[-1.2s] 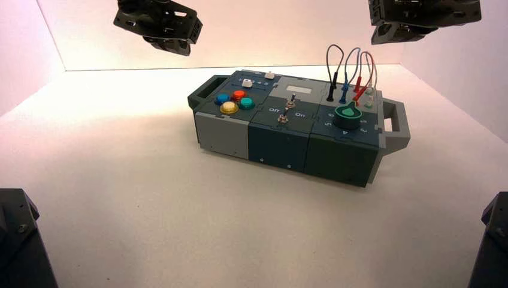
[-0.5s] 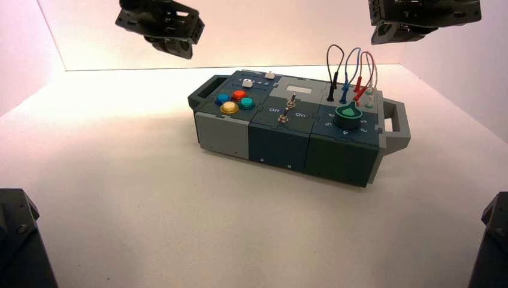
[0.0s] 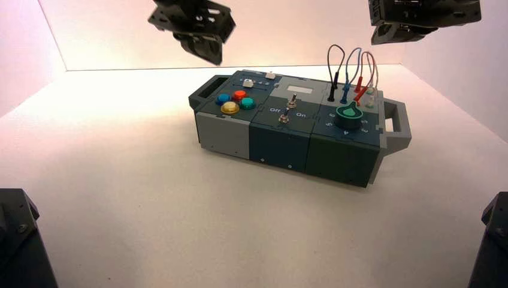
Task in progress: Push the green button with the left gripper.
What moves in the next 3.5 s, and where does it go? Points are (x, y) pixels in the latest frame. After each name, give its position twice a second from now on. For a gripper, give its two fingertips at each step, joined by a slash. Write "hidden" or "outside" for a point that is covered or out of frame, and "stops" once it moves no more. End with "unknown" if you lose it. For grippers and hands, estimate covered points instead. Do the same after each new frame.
robot's left gripper: (219, 59)/(220, 59) (237, 67)/(237, 67) (241, 86)/(241, 86) (253, 97)/(253, 97) (255, 98)/(255, 98) (257, 86)/(257, 86) (259, 64)/(260, 64) (240, 35)/(240, 35)

